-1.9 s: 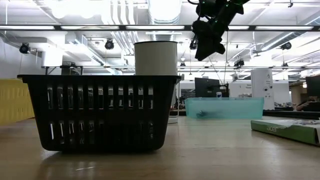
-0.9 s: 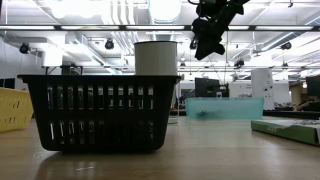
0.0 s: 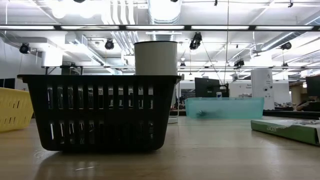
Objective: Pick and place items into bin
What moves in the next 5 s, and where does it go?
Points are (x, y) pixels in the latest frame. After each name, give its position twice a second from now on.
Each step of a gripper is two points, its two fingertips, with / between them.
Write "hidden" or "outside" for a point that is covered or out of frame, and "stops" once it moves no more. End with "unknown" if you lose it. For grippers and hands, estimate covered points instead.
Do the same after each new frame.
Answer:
bundled black cable: hidden (133, 1) hidden hidden (155, 2) (157, 3) (163, 8) (186, 34) (208, 59) (218, 73) (216, 111)
robot's right gripper: outside outside outside outside outside outside outside (164, 16)/(164, 16) (202, 60)/(202, 60) (209, 71)/(210, 71) (209, 74)/(212, 74)

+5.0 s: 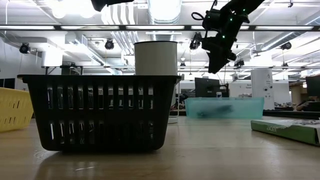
robot's left gripper: outside (131, 3)/outside (129, 9)/outside (128, 10)/outside (128, 10)/outside (128, 12)/outside stops
robot's right gripper: (209, 74)/(212, 74) (214, 60)/(219, 66) (258, 55)/(263, 61) (309, 75)/outside (294, 69)/(317, 83) outside outside outside (307, 112)/outside outside (319, 117)/outside

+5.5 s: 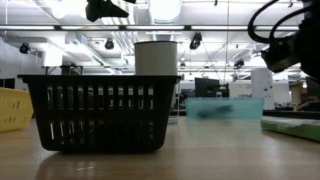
green and white Acer box: (302, 129) (303, 130) (305, 128) (276, 99) (228, 53) (192, 12) (190, 10) (187, 8) (182, 5) (181, 5) (174, 4)
robot's left gripper: (127, 13)/(133, 0) (127, 14)/(132, 1) (127, 14)/(132, 1) (127, 14)/outside (132, 15)/outside (160, 7)/outside outside (171, 4)/outside (170, 2)/outside outside outside
robot's right gripper: outside outside outside outside (225, 55)/(225, 55) (203, 19)/(203, 19) (200, 15)/(200, 15) (196, 10)/(196, 10) (194, 8)/(194, 8) (194, 8)/(195, 9) (192, 1)/(200, 8)

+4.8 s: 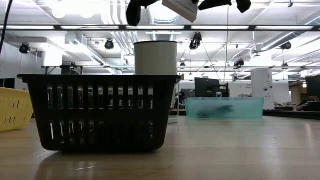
green and white Acer box: (180, 5) (166, 1) hidden (99, 6) (50, 37) (10, 66) (7, 82) (7, 93) stops
robot's left gripper: outside outside outside outside (13, 14)/(15, 13) outside outside outside (27, 20)/(42, 4) (59, 5)/outside (59, 5)/outside
robot's right gripper: (192, 5)/(197, 10) (211, 17)/(219, 21) (230, 17)/(237, 20) (234, 22)/(240, 25) (236, 29)/(242, 31) (235, 29)/(242, 31) (235, 29)/(242, 31) (235, 29)/(242, 31) (240, 32)/(246, 36) outside outside

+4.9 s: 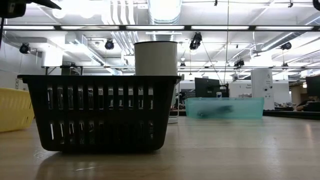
small grey box: hidden hidden hidden hidden hidden hidden (233, 2) (213, 0) (205, 0) (202, 0) hidden
robot's left gripper: (59, 5)/outside (60, 3)/outside (59, 2)/outside (59, 1)/outside outside outside outside outside outside outside outside
robot's right gripper: outside outside outside outside outside (277, 53)/(277, 53) outside outside outside outside outside

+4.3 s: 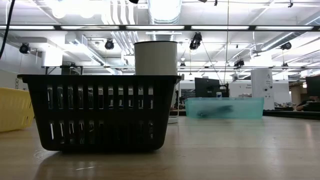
robot's left gripper: outside outside outside outside outside outside outside outside (78, 2)/outside outside outside
robot's right gripper: outside outside outside outside/(210, 1) outside/(210, 2) (204, 1)/(210, 4) stops

